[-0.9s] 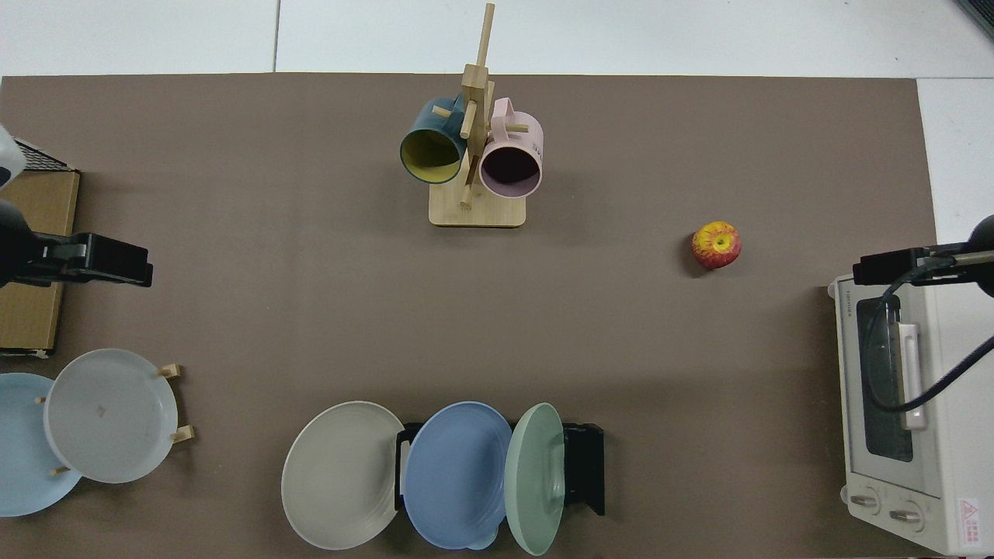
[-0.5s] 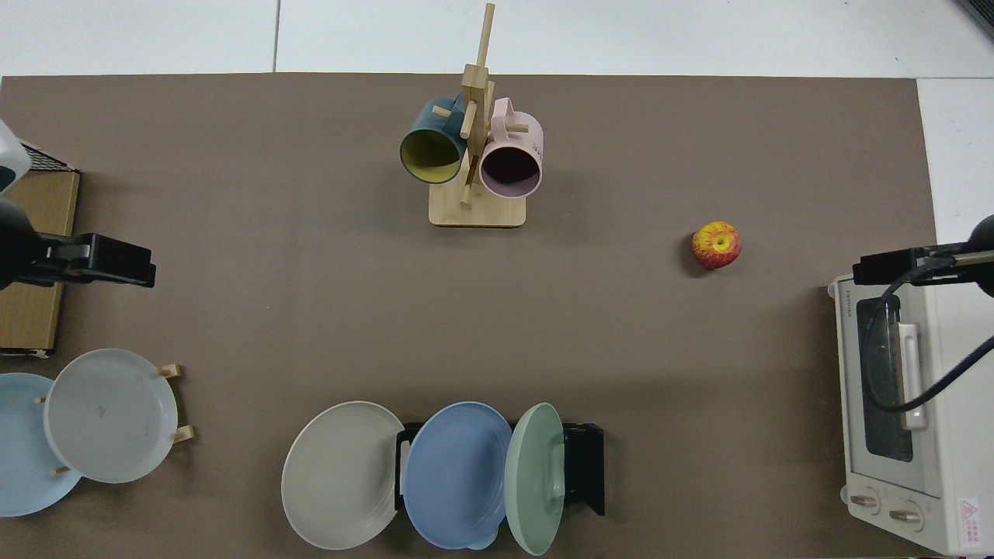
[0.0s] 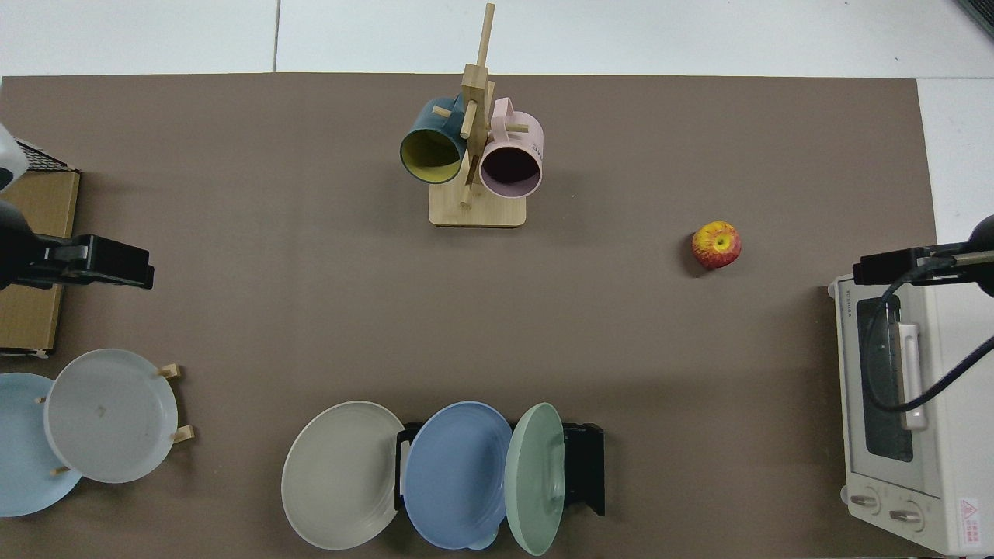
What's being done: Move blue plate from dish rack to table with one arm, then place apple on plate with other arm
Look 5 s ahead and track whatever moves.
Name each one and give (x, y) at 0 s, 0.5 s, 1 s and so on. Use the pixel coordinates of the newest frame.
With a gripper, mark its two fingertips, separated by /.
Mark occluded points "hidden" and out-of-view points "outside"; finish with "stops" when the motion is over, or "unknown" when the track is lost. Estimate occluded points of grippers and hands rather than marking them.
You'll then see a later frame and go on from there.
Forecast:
blue plate: (458, 475) (458, 475) (458, 475) (458, 475) (458, 475) (458, 475) (460, 474) (420, 417) (399, 345) (421, 318) (451, 318)
red and yellow apple: (716, 244) (716, 244) (716, 244) (716, 244) (716, 244) (716, 244) (716, 244) (715, 240) (724, 216) (722, 217) (739, 220)
robot's left gripper: (147, 279)/(53, 280) (174, 333)/(83, 332) (287, 403)/(211, 395) (402, 439)/(337, 436) (450, 454)/(389, 454) (450, 460)/(415, 460) (437, 460)/(429, 460) (388, 403)/(379, 403) (365, 328)/(357, 328) (392, 303)/(386, 303) (420, 294)/(402, 294)
robot's right gripper: (948, 271)/(866, 275) (952, 271)/(870, 276) (867, 239)/(797, 246) (779, 223)/(721, 230) (751, 229)/(699, 236) (746, 235)/(695, 242) (732, 235)/(695, 241) (727, 227)/(689, 234) (741, 204)/(701, 212) (737, 206)/(697, 214) (750, 212)/(710, 220)

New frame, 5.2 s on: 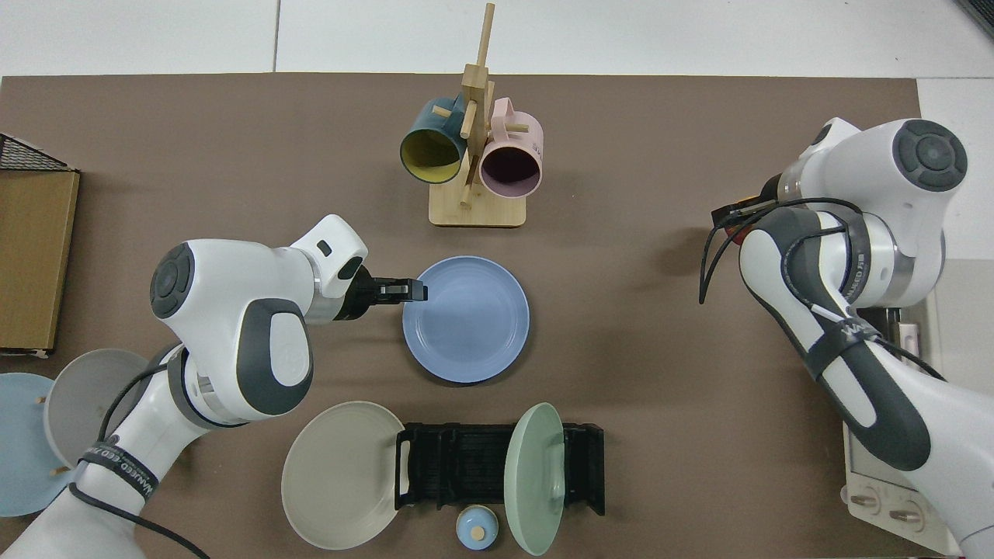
red and yellow apple: (747, 222) (706, 233) (596, 272) (500, 320) hidden hidden hidden (460, 340) stops
robot's left gripper: (429, 293)/(405, 294) (411, 277)/(370, 277) (327, 287)/(256, 280) (264, 287)/(179, 283) (257, 282)/(171, 278) stops
robot's right gripper: (765, 211)/(725, 220) (724, 219)/(683, 227) (613, 262)/(569, 262) (511, 320)/(467, 315) (490, 333)/(448, 329) (483, 337)/(443, 333) (488, 334)/(440, 329) (520, 298)/(463, 286) (689, 250)/(621, 247) (882, 286)/(811, 294) (925, 278)/(848, 286)

